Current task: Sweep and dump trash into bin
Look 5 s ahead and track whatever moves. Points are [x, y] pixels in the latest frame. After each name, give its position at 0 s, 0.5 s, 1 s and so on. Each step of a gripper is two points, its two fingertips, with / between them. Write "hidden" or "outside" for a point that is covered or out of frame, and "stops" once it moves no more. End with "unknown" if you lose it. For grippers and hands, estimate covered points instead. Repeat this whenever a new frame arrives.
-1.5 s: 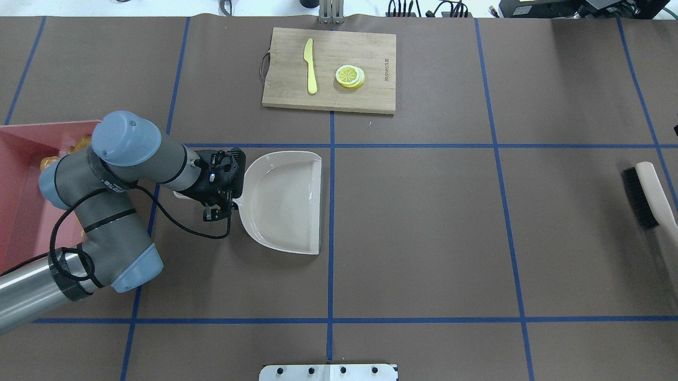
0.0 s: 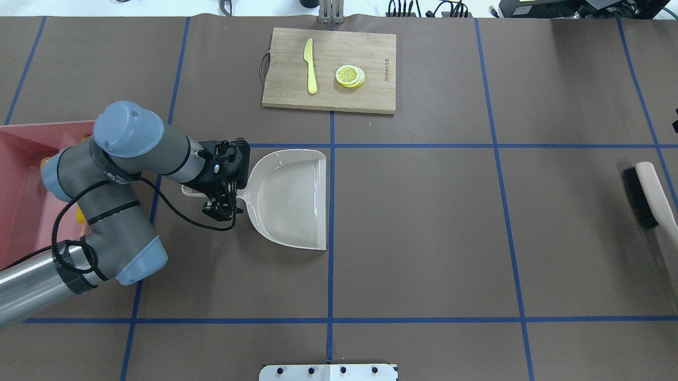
robot's left gripper: [245, 176]/[242, 210] [213, 151]/[212, 192] [145, 96]/[155, 137] [93, 96]/[123, 125] [19, 113]/[55, 125] outside outside outside stops
robot's right gripper: [673, 131]/outside [672, 130]/outside [673, 131]/outside [674, 130]/outside [673, 129]/outside [670, 123]/outside [668, 116]/outside outside outside outside outside

